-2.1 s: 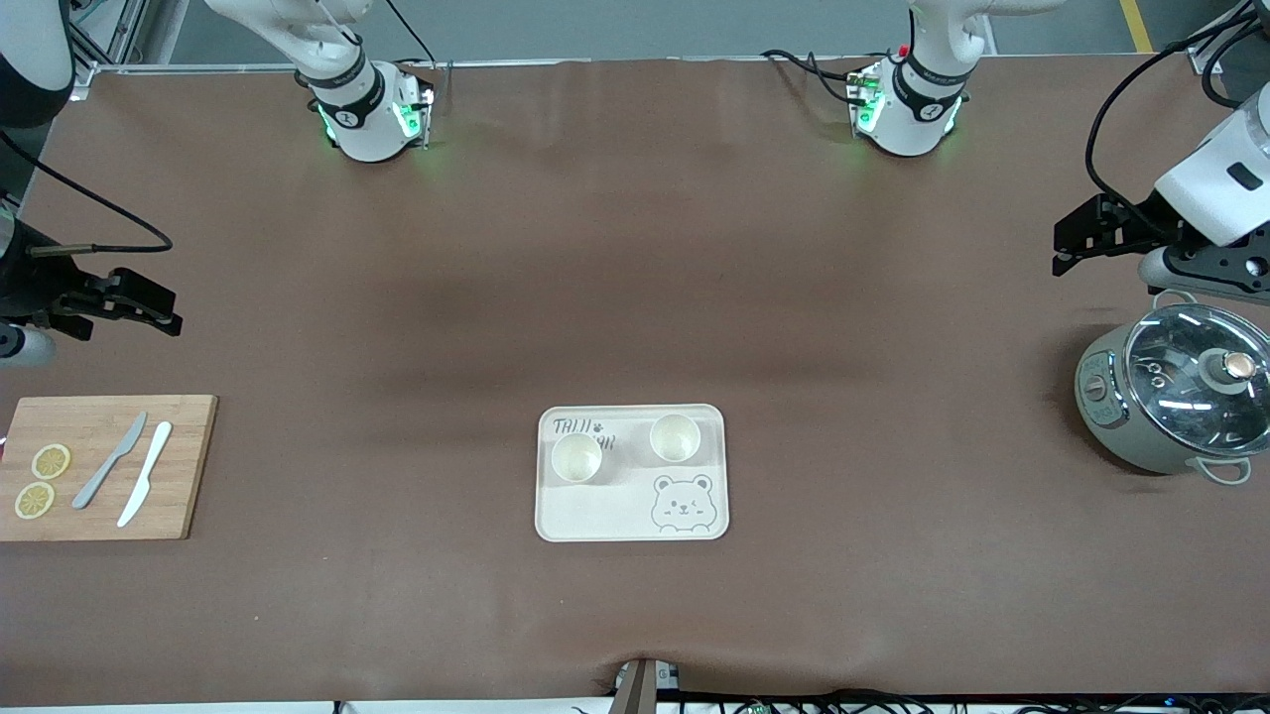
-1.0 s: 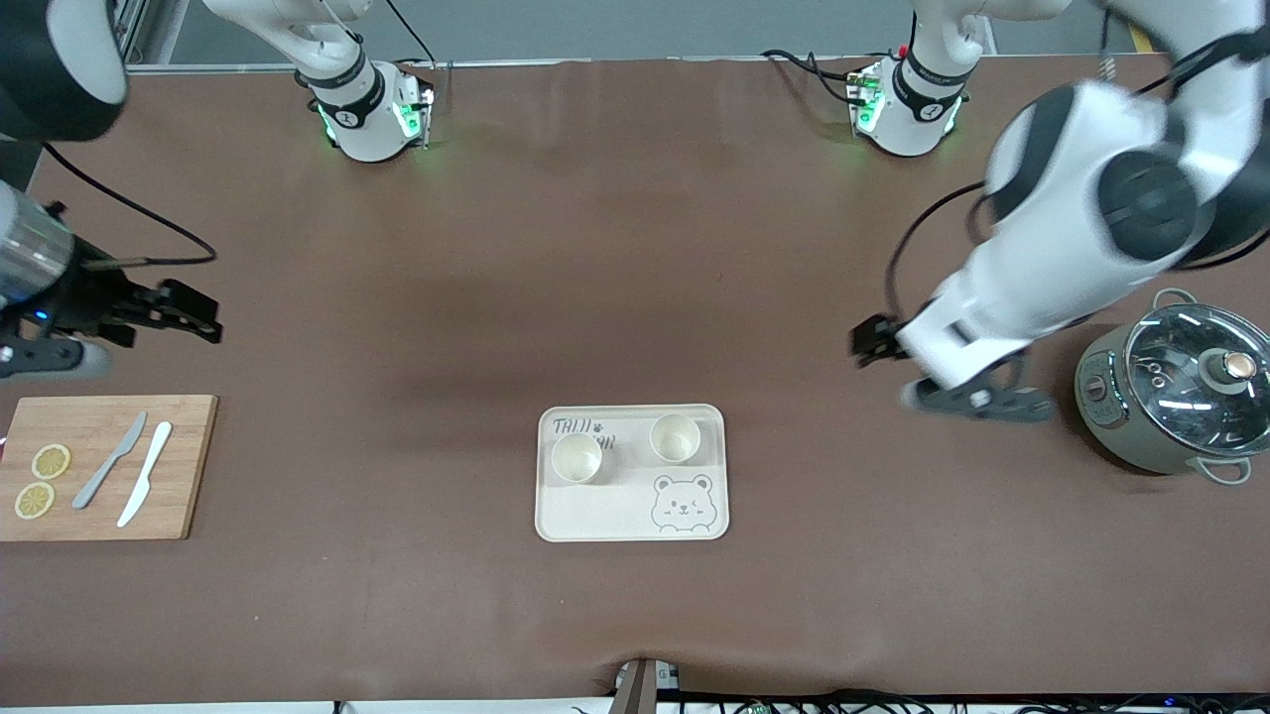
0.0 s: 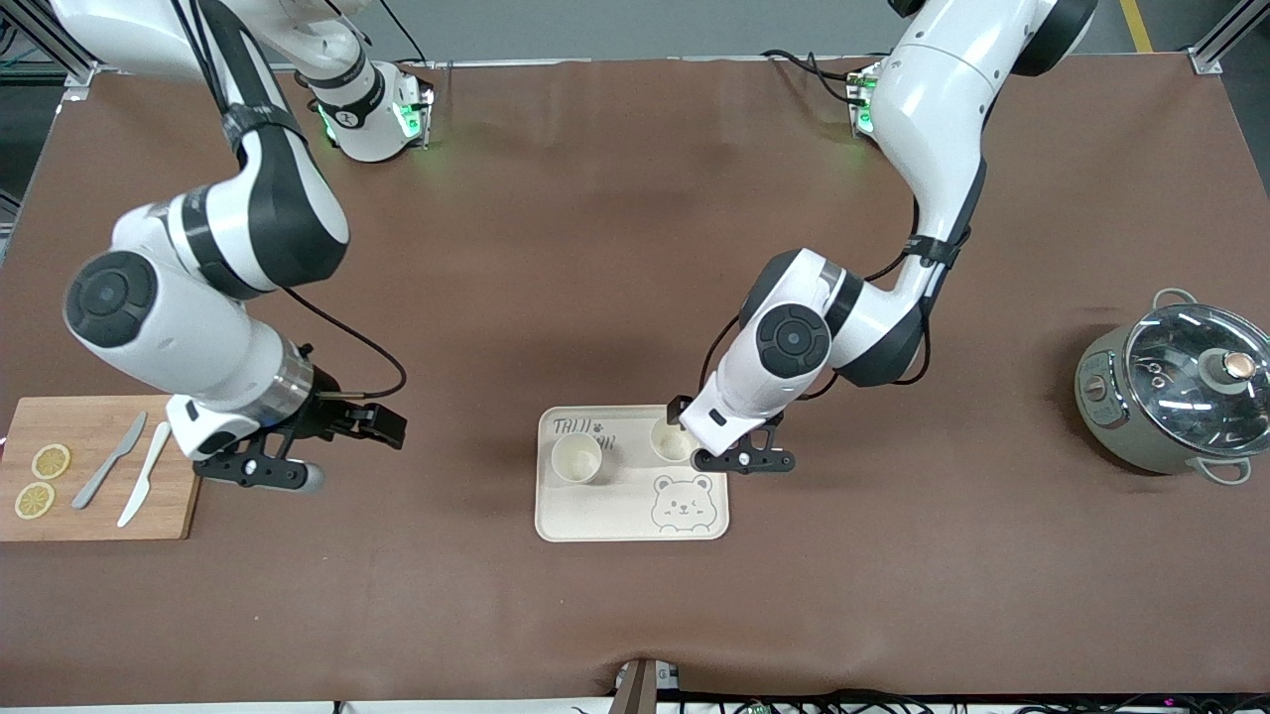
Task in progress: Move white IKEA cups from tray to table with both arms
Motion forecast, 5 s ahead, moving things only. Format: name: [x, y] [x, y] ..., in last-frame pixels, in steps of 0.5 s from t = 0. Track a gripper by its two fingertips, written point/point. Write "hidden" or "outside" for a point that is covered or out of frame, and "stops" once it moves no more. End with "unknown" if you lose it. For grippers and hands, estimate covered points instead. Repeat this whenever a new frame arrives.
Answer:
white cup: [675, 438] [675, 438] [675, 438] [683, 434] [738, 408] [792, 381] [841, 357] [864, 344] [886, 332] [889, 339] [887, 343]
robot's left gripper: [682, 424]/[740, 425] [677, 431]/[733, 432] [666, 438]/[720, 440] [686, 451]/[717, 450] [701, 449]/[703, 449] [769, 404]/[772, 403] [881, 351]/[883, 351] [939, 333]/[941, 334] [912, 334]/[915, 334] [902, 349]/[903, 349] [894, 355]/[904, 356]
robot's right gripper: [336, 434]/[399, 441] [406, 440]/[465, 449] [458, 440]/[515, 451] [488, 447]/[543, 459] [499, 447]/[554, 457] [509, 444]/[563, 453] [517, 450]/[570, 457] [516, 460]/[568, 467] [528, 457]/[580, 464] [528, 458]/[577, 466] [542, 464]/[561, 467]

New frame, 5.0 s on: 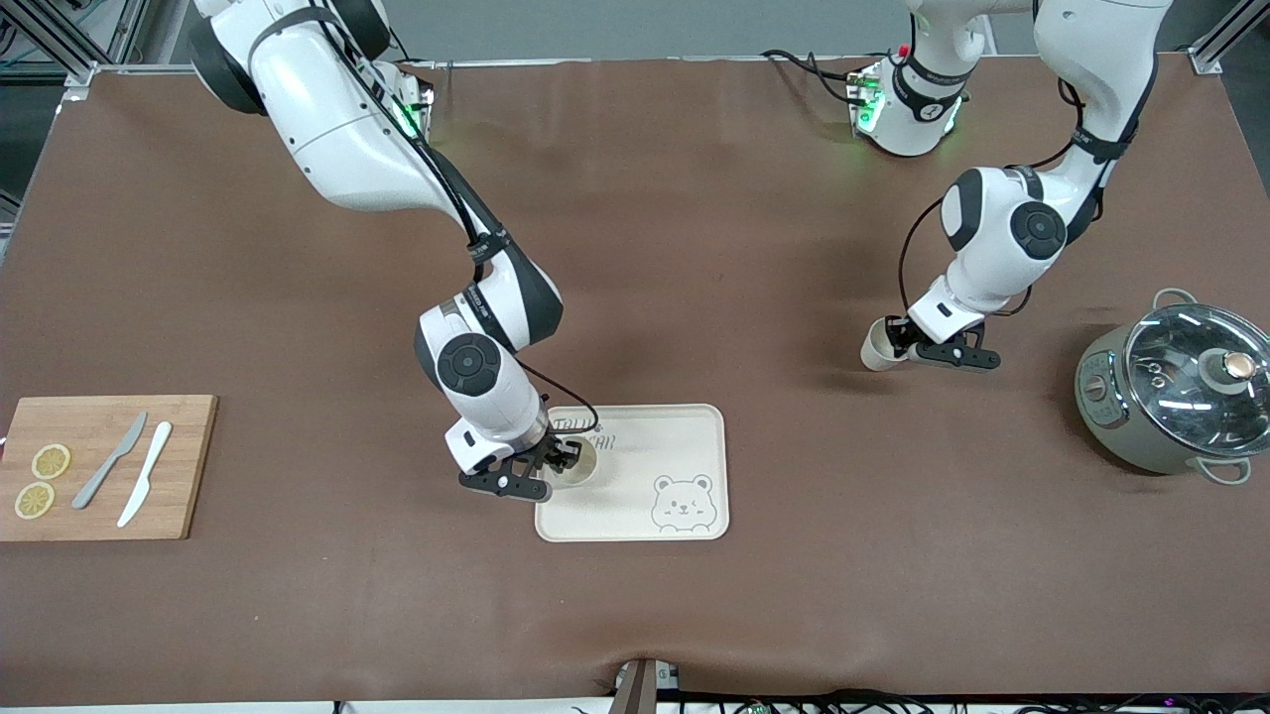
white cup: [574, 458] [571, 460] [508, 457] [401, 445] [266, 427] [278, 441] [288, 452] [302, 456] stops
robot's left gripper: [895, 354]/[903, 356] [882, 352]/[925, 359] [890, 344]/[943, 352] [917, 358]/[977, 369] [935, 357]/[998, 369] [957, 345]/[1026, 358] [1087, 325]/[1172, 328] [1098, 306]/[1185, 309] [1085, 279]/[1175, 285] [1089, 282]/[1179, 287] [1079, 286]/[1167, 291]
robot's right gripper: [541, 464]/[562, 467] [556, 464]/[558, 464] [517, 464]/[520, 464] [364, 446]/[366, 445] [239, 437]/[241, 436] [255, 450]/[258, 449] [266, 461]/[268, 460] [286, 463]/[288, 463] [289, 464]/[291, 464] [284, 466]/[298, 462] [261, 469]/[312, 456]

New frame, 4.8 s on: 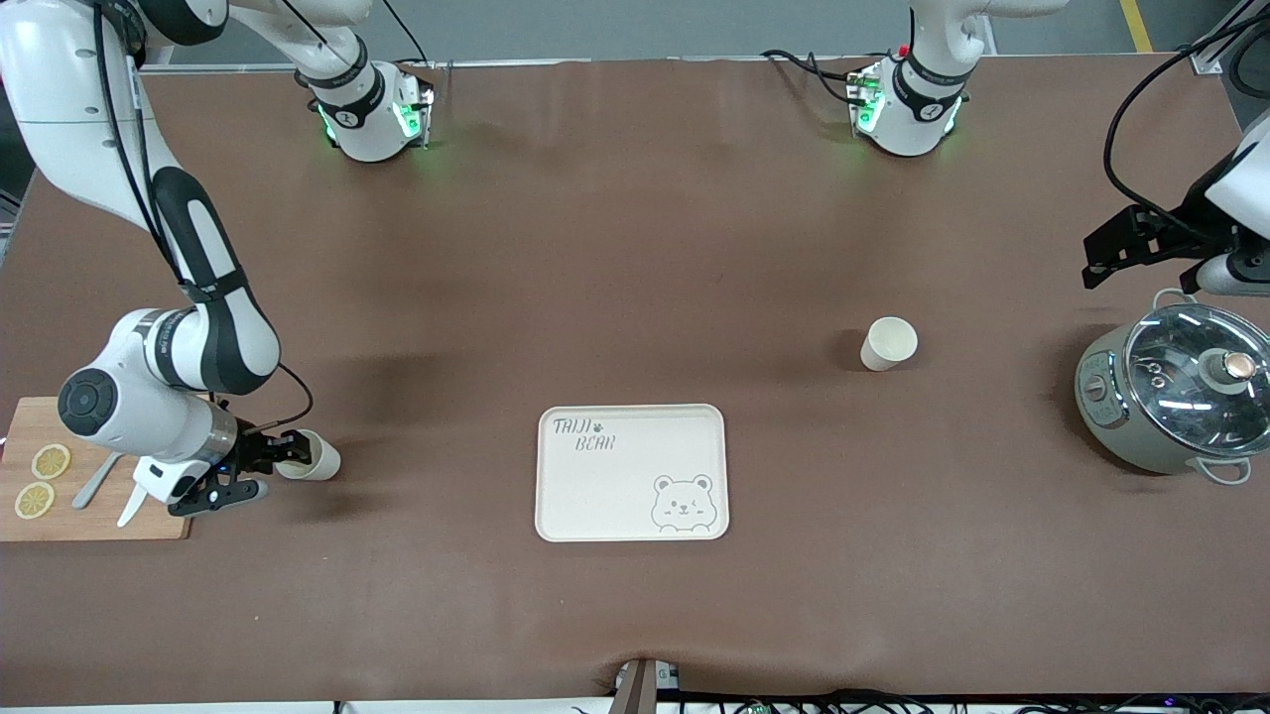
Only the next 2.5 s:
robot's left gripper: [1088, 282]/[1178, 287] [1087, 286]/[1176, 296] [1084, 297]/[1173, 311] [1075, 291]/[1166, 305] [1062, 289]/[1152, 302] [1065, 289]/[1155, 302]
robot's right gripper: [272, 468]/[307, 459] [259, 473]/[312, 459] [227, 436]/[287, 422] [109, 310]/[186, 295] outside/[77, 232] [65, 259]/[143, 253]

